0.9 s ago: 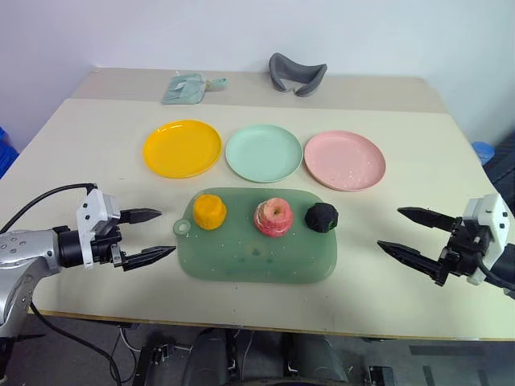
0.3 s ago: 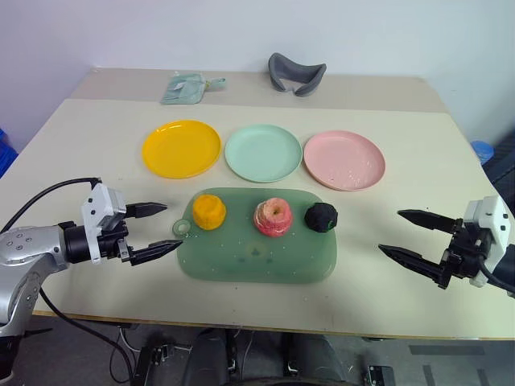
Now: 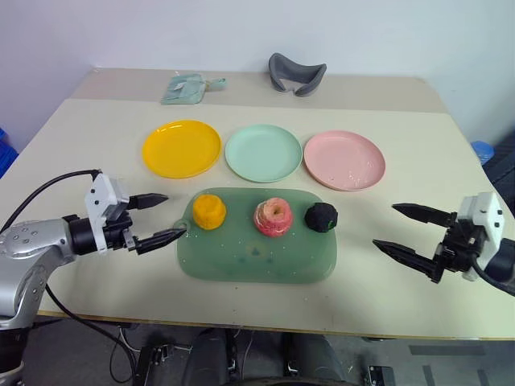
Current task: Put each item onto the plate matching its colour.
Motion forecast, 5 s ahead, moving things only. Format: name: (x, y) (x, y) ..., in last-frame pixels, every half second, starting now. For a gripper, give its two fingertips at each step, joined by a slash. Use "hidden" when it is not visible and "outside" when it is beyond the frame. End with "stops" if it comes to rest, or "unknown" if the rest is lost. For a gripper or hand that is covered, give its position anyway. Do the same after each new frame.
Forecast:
yellow clay lump: (209, 211) (209, 211) (193, 176) (178, 141) stops
red apple: (274, 217) (274, 217) (274, 217) (274, 217) (274, 217) (274, 217) (274, 217) (274, 217) (274, 217) (285, 155) (332, 137)
left gripper: (169, 197)/(188, 229) (197, 187)/(217, 215) (183, 161)/(204, 179) (168, 134)/(192, 144) (170, 132)/(194, 140) (191, 133)/(219, 143) (215, 160)/(237, 183) (209, 185)/(225, 216) (204, 210)/(213, 250) (205, 195)/(221, 230) (209, 178)/(232, 209)
right gripper: (391, 206)/(372, 240) (327, 176)/(315, 220) (317, 174)/(308, 217) (308, 172)/(300, 214) (298, 147)/(283, 185) (298, 156)/(282, 191) (297, 175)/(283, 209) (286, 184)/(275, 213) (276, 192)/(266, 217) (292, 135)/(276, 154) (340, 122)/(322, 132)

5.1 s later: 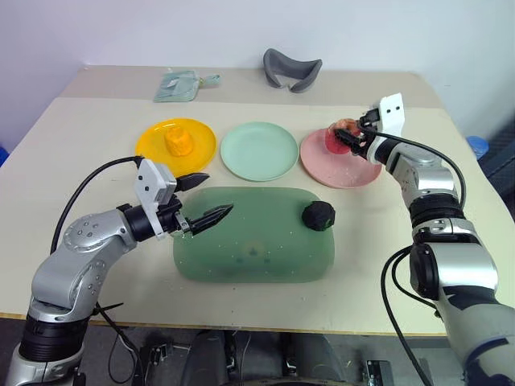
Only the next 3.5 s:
red apple: (343, 137) (342, 151) stops
dark green clay lump: (319, 216) (318, 215) (320, 216) (320, 216) (310, 203) (283, 157) (267, 159) (261, 160)
left gripper: (210, 175)/(234, 205) (214, 185)/(235, 218) (221, 204)/(233, 245) (222, 208)/(230, 252) (216, 199)/(230, 239) (198, 173)/(224, 201) (179, 168)/(212, 191) (175, 162)/(209, 183)
right gripper: (351, 122)/(333, 130) (354, 135)/(328, 147) (340, 182)/(322, 206) (324, 201)/(309, 221) (310, 191)/(299, 202) (289, 145)/(277, 157) (277, 141)/(261, 159) (277, 135)/(254, 153)

